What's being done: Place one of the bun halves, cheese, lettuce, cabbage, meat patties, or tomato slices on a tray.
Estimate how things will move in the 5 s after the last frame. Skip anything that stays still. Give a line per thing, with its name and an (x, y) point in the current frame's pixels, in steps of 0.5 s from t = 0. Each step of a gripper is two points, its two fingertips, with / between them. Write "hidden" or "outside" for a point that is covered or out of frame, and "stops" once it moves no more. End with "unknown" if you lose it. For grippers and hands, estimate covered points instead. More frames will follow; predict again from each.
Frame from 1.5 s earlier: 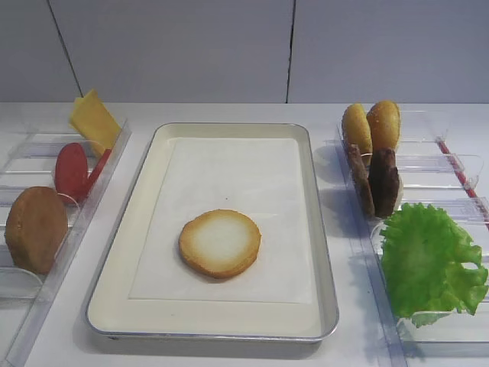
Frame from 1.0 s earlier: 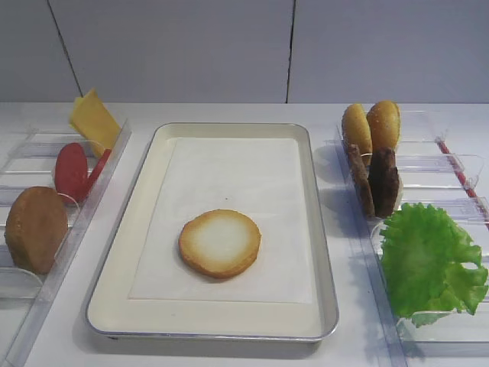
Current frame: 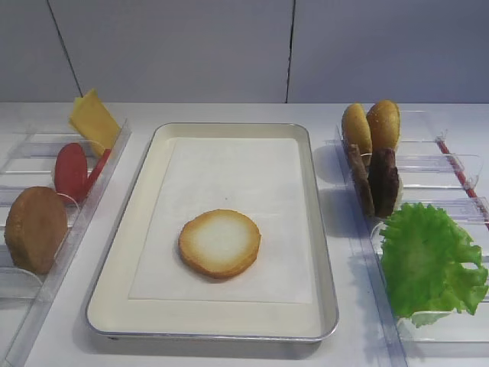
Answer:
green lettuce leaf: (416, 258) (416, 258) (416, 258) (416, 258) (416, 259) (415, 260) (415, 257) (405, 223) (320, 201) (212, 201) (184, 216)
robot's right gripper: outside (486, 267)/outside (460, 259)/outside (419, 261)/(474, 277) (390, 260)/(441, 275) (396, 264)/(434, 274) (428, 262)/(434, 263) (436, 215)/(441, 216) (320, 196)/(325, 197) (211, 191)/(215, 191) (184, 210)/(188, 211)

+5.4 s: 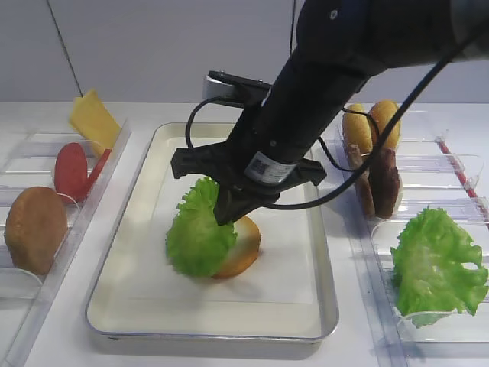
green lettuce leaf: (201, 231) (214, 233) (218, 237) (222, 237) stops
robot's right gripper: (220, 219)/(224, 218) (234, 222)/(238, 222) (234, 229)/(244, 228) (251, 229)/(285, 222) (274, 208)/(312, 200) (289, 186)/(330, 180) (333, 146)/(382, 142) (400, 127)/(450, 118) outside outside outside

